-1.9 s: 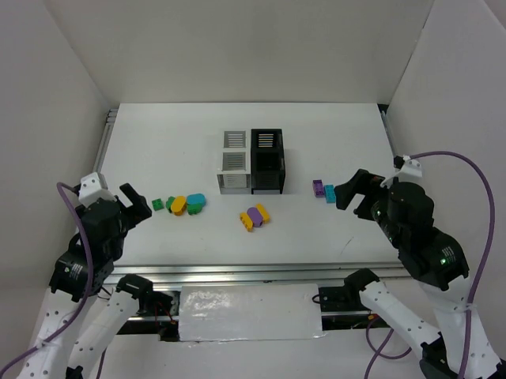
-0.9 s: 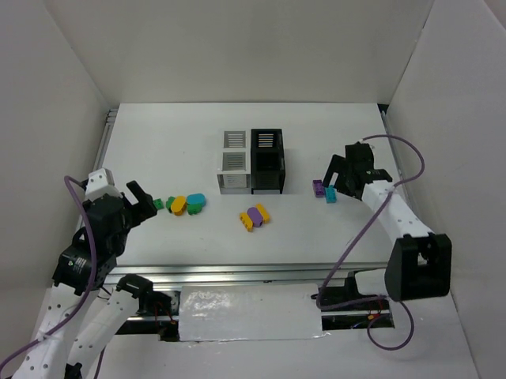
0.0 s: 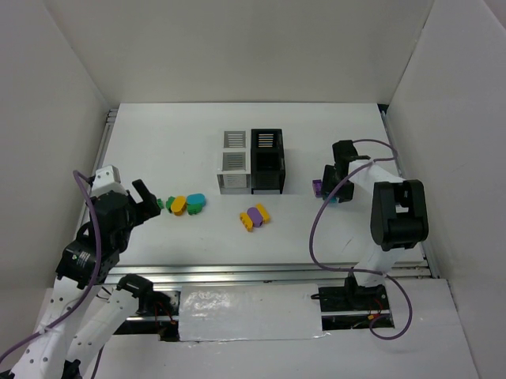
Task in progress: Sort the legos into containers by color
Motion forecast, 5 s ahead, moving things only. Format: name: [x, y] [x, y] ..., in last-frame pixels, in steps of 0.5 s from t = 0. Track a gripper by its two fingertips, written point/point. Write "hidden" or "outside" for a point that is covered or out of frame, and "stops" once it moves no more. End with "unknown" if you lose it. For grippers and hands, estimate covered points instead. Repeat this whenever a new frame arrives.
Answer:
teal rectangular lego: [332, 194] [334, 192] [317, 173] [277, 156] [263, 155] hidden hidden [268, 178] stops
robot's left gripper: [125, 206]/[155, 195] [126, 206]/[155, 195] [126, 206]/[156, 195] [125, 206]/[155, 195] [125, 206]/[154, 195] [125, 206]/[155, 195] [126, 206]/[156, 195] [151, 199]/[178, 192] [186, 215]/[208, 209] [185, 213]/[207, 208] [185, 207]/[207, 202]
robot's right gripper: [325, 197]/[341, 201] [328, 195]/[338, 197] [335, 185]/[345, 188] [271, 160]/[281, 160] [263, 165]/[273, 165] [265, 162]/[279, 161] [257, 161]/[284, 159] [269, 181]/[296, 179] [274, 203]/[298, 199] [272, 211]/[296, 205] [271, 213]/[294, 207]

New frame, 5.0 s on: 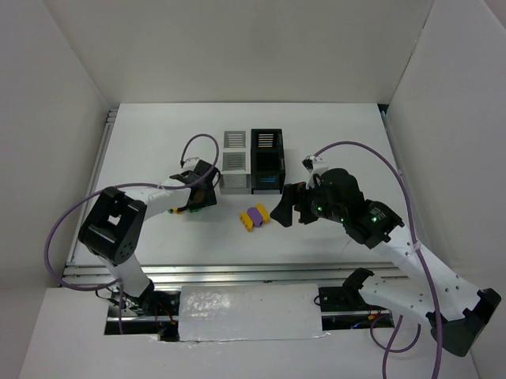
teal rounded lego: hidden hidden hidden [222, 206] [230, 210] [237, 207] [249, 197] [251, 198] [249, 199] [255, 180] [261, 161]
green stepped lego: [195, 208] [195, 208] hidden hidden [224, 216] [231, 213] [238, 203] [238, 203] [234, 205] [227, 200] [220, 194]
robot's left gripper: [185, 207]/[207, 202] [189, 205]/[208, 202] [196, 204]/[216, 202] [213, 205]/[228, 214] [224, 208]/[236, 222] [220, 207]/[237, 226] [222, 195]/[234, 208] [238, 207]/[236, 223] [237, 203]/[237, 214] [238, 202]/[239, 209] [228, 199]/[232, 206]
robot's right gripper: [271, 213]/[293, 207] [269, 214]/[292, 208] [268, 207]/[291, 205] [230, 182]/[255, 181] [223, 209]/[238, 207] [225, 214]/[234, 213] [251, 198]/[256, 192] [257, 200]/[258, 191] [248, 202]/[248, 193] [246, 203]/[246, 194] [262, 174]/[266, 168]

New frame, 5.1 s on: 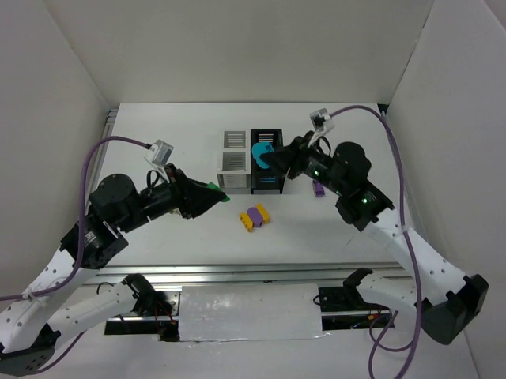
teal rounded lego: [263, 155] [266, 156] [269, 167] stops
green stepped lego: [217, 193] [203, 196] [192, 200] hidden hidden hidden hidden hidden [232, 169] stops
robot's left gripper: [218, 189]/[225, 193] [193, 195]/[203, 197] [191, 197]/[201, 200] [201, 191]/[213, 191] [215, 162]/[228, 162] [225, 151]/[237, 151] [223, 155]/[241, 155] [179, 158]/[206, 148] [134, 208]/[155, 191] [144, 213]/[163, 197] [150, 214]/[161, 203]
robot's right gripper: [261, 153]/[269, 150] [265, 159]/[275, 158] [264, 158]/[277, 156] [263, 146]/[291, 145] [290, 174]/[313, 170] [295, 193]/[316, 186] [290, 196]/[310, 189] [286, 196]/[306, 190] [277, 202]/[295, 195] [275, 205]/[293, 198] [274, 205]/[291, 199]

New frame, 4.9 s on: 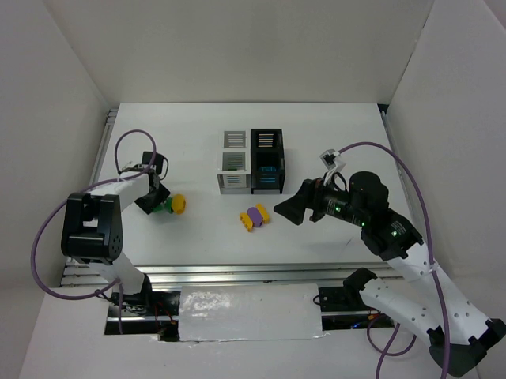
green square lego: [158, 206] [157, 205] hidden hidden [236, 166] stops
small green lego: [169, 205] [169, 205] [169, 205] [169, 205] [169, 205] hidden hidden hidden hidden [241, 212] [246, 212]
yellow rounded lego: [178, 204] [178, 204] [178, 204] [178, 204] [178, 204] [178, 204] [178, 204] [180, 203] [210, 200] [246, 216] [255, 220]
robot's left gripper: [150, 212]/[161, 200] [151, 210]/[159, 203] [182, 149]/[191, 143] [230, 158]/[240, 156] [218, 157]/[243, 152] [157, 184]/[185, 174] [157, 209]/[183, 201] [165, 208]/[186, 202] [195, 203]/[215, 203] [239, 211]/[254, 225] [246, 207]/[261, 226]
robot's right gripper: [274, 205]/[292, 198] [273, 205]/[291, 198] [276, 202]/[294, 196] [278, 201]/[296, 196] [277, 201]/[296, 196] [273, 206]/[291, 200] [269, 209]/[287, 203] [267, 209]/[285, 204] [270, 196]/[289, 197] [244, 205]/[266, 208] [245, 214]/[253, 215]

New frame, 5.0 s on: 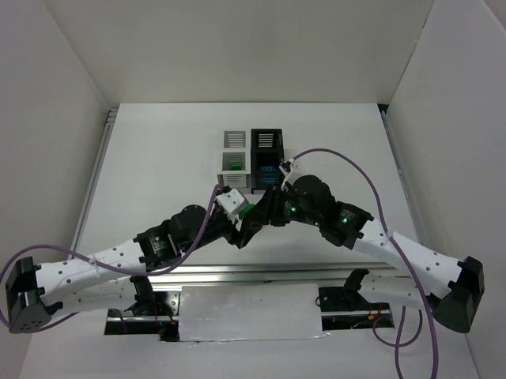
small green lego: [247, 212] [256, 217] [256, 235] [257, 236] [257, 234] [244, 203] [235, 164] [239, 163] hidden [240, 168] [240, 168]
yellow rounded lego: [255, 220] [263, 226] [267, 240] [268, 242] [268, 245] [271, 242] [280, 232] [288, 229] [283, 208] [271, 156] [265, 140]
robot's left gripper: [245, 206]/[262, 226] [241, 209]/[256, 231] [261, 242]/[264, 254] [260, 236]/[264, 254] [258, 236]/[261, 247] [234, 193]/[240, 201] [225, 156]/[237, 157] [225, 152]/[236, 152] [218, 153]/[242, 152] [179, 157]/[206, 146] [164, 203]/[193, 198]
robot's right gripper: [245, 214]/[253, 215] [257, 231]/[258, 222] [258, 244]/[256, 233] [259, 245]/[257, 234] [260, 248]/[258, 237] [264, 249]/[263, 238] [272, 223]/[276, 215] [280, 225]/[284, 218] [275, 224]/[280, 218] [271, 155]/[281, 156] [261, 126]/[271, 127]

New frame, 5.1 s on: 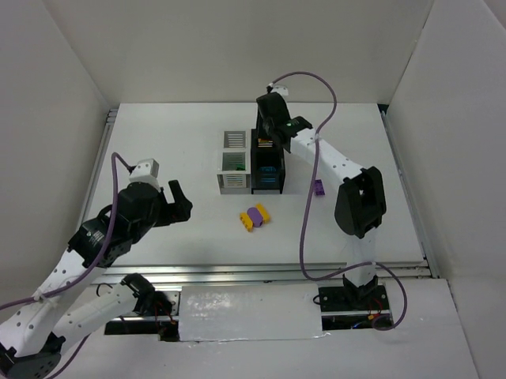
robot's left gripper: [163, 207]/[191, 203] [170, 214]/[198, 212] [188, 218]/[215, 214] [194, 218]/[220, 207] [190, 221]/[216, 211] [193, 227]/[220, 220] [194, 225]/[221, 219] [212, 216]/[239, 212] [237, 213]/[263, 211] [233, 215]/[260, 213] [232, 218]/[258, 216]
robot's right gripper: [261, 130]/[271, 131] [255, 131]/[280, 133] [279, 154]/[306, 160] [265, 214]/[289, 209] [251, 221]/[272, 214] [248, 221]/[269, 211] [240, 225]/[261, 218] [264, 202]/[290, 202] [291, 200]/[318, 204] [292, 206]/[319, 210] [291, 209]/[317, 212]

